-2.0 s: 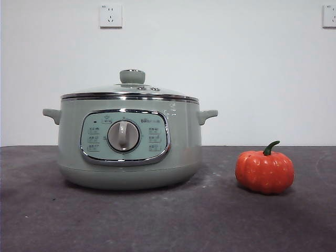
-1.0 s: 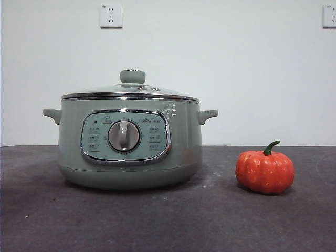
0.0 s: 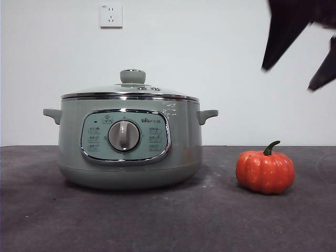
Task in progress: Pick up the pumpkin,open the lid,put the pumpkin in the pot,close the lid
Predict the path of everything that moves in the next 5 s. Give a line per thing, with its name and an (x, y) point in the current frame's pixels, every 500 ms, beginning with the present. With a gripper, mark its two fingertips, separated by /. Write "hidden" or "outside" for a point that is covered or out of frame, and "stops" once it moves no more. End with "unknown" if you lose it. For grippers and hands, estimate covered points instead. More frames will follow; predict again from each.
orange toy pumpkin: (265, 171) (265, 171) (265, 162) (275, 101) (302, 14) (309, 0) (309, 0) (306, 2) (291, 11) (176, 36) (134, 117)
glass pot lid with green knob: (130, 89) (130, 89) (130, 89) (130, 89) (130, 89) (130, 89) (130, 89) (127, 80) (109, 42) hidden hidden
left gripper: outside outside outside outside (74, 36)/(103, 21) (119, 72)/(152, 58) (120, 84)/(151, 76) (117, 72)/(140, 67) (98, 27)/(122, 21) outside outside
right gripper: (265, 69)/(310, 89) (242, 146)/(287, 149) (240, 166)/(287, 164) (251, 102)/(298, 101) (270, 22)/(324, 29) outside outside outside (264, 0)/(318, 19) (155, 29)/(195, 48) (115, 114)/(152, 125)

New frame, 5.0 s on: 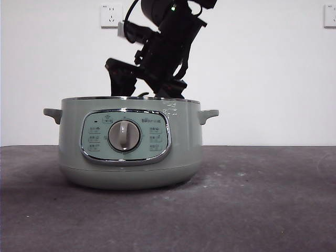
glass pot lid with green knob: hidden hidden hidden (85, 24) (118, 67) (129, 85) (131, 88) stops
left gripper: outside outside outside outside (110, 54)/(134, 50) (121, 74)/(144, 71) (123, 79)/(145, 76) (122, 80)/(145, 77) (122, 81)/(150, 76) (102, 44)/(138, 30) outside
right gripper: (116, 113)/(152, 124) (115, 116)/(154, 122) (120, 93)/(162, 94) outside outside outside outside outside outside outside outside

